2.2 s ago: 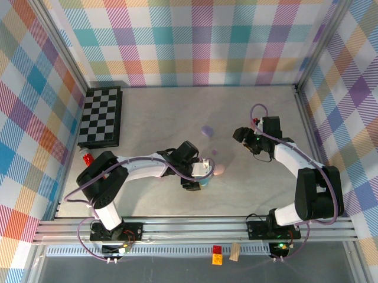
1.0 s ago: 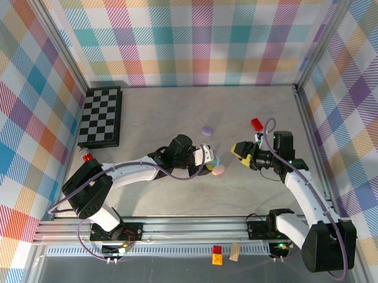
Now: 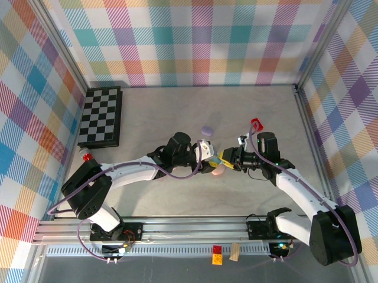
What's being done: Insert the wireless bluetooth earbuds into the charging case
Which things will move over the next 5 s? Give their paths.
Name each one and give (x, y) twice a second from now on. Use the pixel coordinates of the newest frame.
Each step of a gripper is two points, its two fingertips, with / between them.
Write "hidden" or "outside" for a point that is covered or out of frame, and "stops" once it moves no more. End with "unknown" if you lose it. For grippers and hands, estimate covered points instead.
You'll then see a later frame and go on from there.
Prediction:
blue charging case: (217, 158) (217, 157) (220, 150) (219, 140) (219, 140) (219, 141) (219, 141) stops
robot's left gripper: (215, 155)/(218, 165) (215, 155)/(217, 164) (211, 144)/(217, 163) (215, 134)/(220, 153) (218, 136)/(221, 150) (219, 136)/(221, 148) (220, 136)/(222, 147) (220, 137)/(222, 148) (221, 138)/(222, 147) stops
robot's right gripper: (219, 157)/(221, 160) (220, 156)/(222, 159) (222, 150)/(224, 152) (224, 139)/(223, 141) (224, 138)/(223, 141) (224, 140)/(223, 143) (224, 140)/(223, 143) (224, 140)/(223, 143) (224, 140)/(223, 143) (224, 140)/(224, 144) (228, 138)/(233, 144)

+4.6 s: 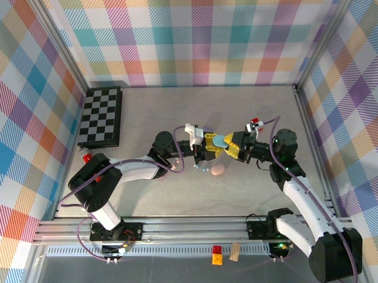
blue charging case: (220, 141) (221, 144) (221, 146) (219, 145) (217, 143) (212, 139) (209, 135) (200, 132) (187, 127) (173, 121) (167, 121)
robot's left gripper: (221, 140)/(222, 148) (220, 141)/(221, 149) (221, 145)/(221, 153) (220, 144)/(221, 152) (219, 145)/(219, 152) (211, 138)/(212, 145) (210, 139)/(211, 146) (208, 140)/(209, 146) (192, 133)/(194, 139) (174, 125)/(177, 131) (167, 123)/(170, 129)
robot's right gripper: (225, 139)/(224, 146) (230, 139)/(239, 140) (223, 155)/(235, 140) (221, 149)/(235, 134) (224, 139)/(241, 125) (224, 140)/(240, 125) (216, 129)/(232, 119) (218, 127)/(234, 117) (218, 139)/(234, 138) (201, 163)/(216, 166) (191, 163)/(206, 161)

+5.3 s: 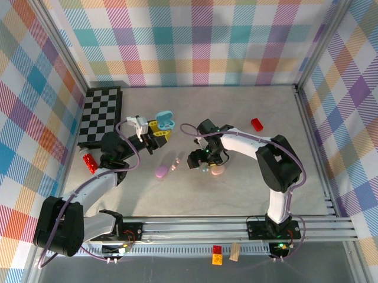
blue charging case: (165, 121) (166, 122) (166, 122) (165, 123) (165, 123) (165, 123) (165, 124) (166, 124) (167, 126) (172, 129) (178, 132)
robot's left gripper: (166, 124)/(170, 130) (166, 125)/(170, 131) (166, 125)/(170, 131) (166, 126)/(169, 132) (166, 127)/(169, 133) (166, 127)/(170, 133) (166, 127)/(170, 133) (166, 127)/(170, 133) (168, 129)/(171, 135) (173, 133)/(177, 139) (178, 136)/(181, 142)
robot's right gripper: (192, 167)/(207, 165) (192, 173)/(206, 170) (189, 171)/(203, 169) (191, 171)/(202, 167) (194, 171)/(201, 168) (198, 174)/(203, 172) (199, 174)/(203, 173) (199, 173)/(201, 173) (213, 159)/(215, 158) (228, 147)/(230, 147) (225, 148)/(227, 148)

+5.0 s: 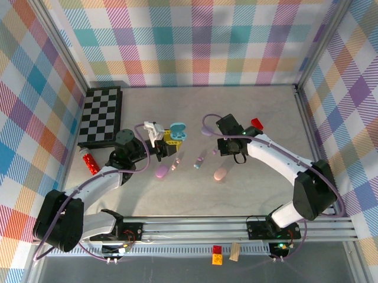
blue charging case: (178, 132) (177, 132) (176, 132) (176, 132) (176, 132) (176, 132) (176, 132) (176, 132) (171, 130) (156, 122) (145, 115)
blue earbud: hidden hidden hidden hidden (221, 165) (218, 165) (216, 166) (213, 167) (210, 167) (210, 167) hidden
robot's left gripper: (178, 136)/(181, 142) (177, 135)/(180, 141) (176, 136)/(180, 142) (177, 136)/(180, 142) (177, 136)/(180, 142) (177, 136)/(180, 142) (177, 136)/(180, 142) (176, 136)/(180, 142) (175, 134)/(178, 140) (155, 123)/(159, 128) (146, 118)/(151, 122)
robot's right gripper: (225, 148)/(227, 148) (223, 160)/(225, 160) (219, 162)/(228, 162) (219, 157)/(226, 159) (217, 160)/(223, 162) (215, 162)/(220, 164) (213, 163)/(218, 165) (212, 163)/(215, 164) (210, 163)/(214, 164) (207, 158)/(212, 158) (205, 167)/(211, 164)

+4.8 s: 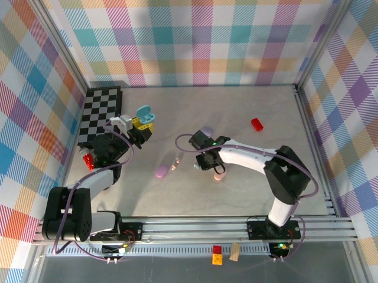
blue charging case: (145, 115) (145, 115) (144, 114) (144, 114) (154, 117) (178, 126) (194, 134) (200, 138) stops
blue earbud: hidden hidden hidden hidden hidden hidden (207, 136) (204, 141) stops
robot's left gripper: (147, 119)/(151, 123) (146, 118)/(150, 122) (146, 118)/(150, 122) (146, 119)/(151, 122) (153, 121)/(157, 125) (180, 131)/(183, 137) (194, 137)/(196, 144) (202, 142)/(203, 149) stops
robot's right gripper: (205, 164)/(211, 161) (207, 168)/(212, 165) (207, 167)/(211, 165) (208, 167)/(211, 165) (217, 158)/(220, 158) (217, 148)/(220, 149) (211, 138)/(213, 138) (206, 141)/(207, 140) (205, 140)/(207, 140) (205, 141)/(207, 140) (207, 139)/(211, 138)

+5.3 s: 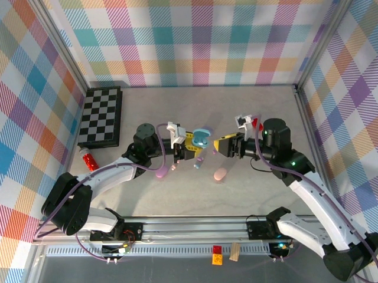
blue charging case: (201, 139) (179, 128) (171, 125) (169, 124) (159, 120) (148, 115) (140, 112) (132, 109) (131, 108) (137, 110) (157, 114)
blue earbud: (204, 141) (183, 131) (176, 127) (174, 127) (164, 122) (153, 117) (145, 114) (137, 110) (136, 110) (142, 111) (162, 116)
robot's left gripper: (200, 140)/(201, 148) (179, 131)/(182, 137) (171, 126)/(174, 133) (170, 127)/(173, 134) (168, 126)/(171, 132) (144, 117)/(149, 121) (133, 112)/(138, 115) (133, 112)/(138, 115) (133, 113)/(139, 116) (138, 113)/(143, 117) (163, 119)/(169, 124)
robot's right gripper: (215, 142)/(220, 139) (214, 154)/(221, 157) (194, 162)/(201, 164) (192, 163)/(199, 165) (185, 171)/(192, 172) (184, 162)/(192, 160) (184, 172)/(190, 167) (187, 170)/(192, 166) (189, 169)/(192, 167) (195, 161)/(198, 159) (196, 141)/(199, 141)

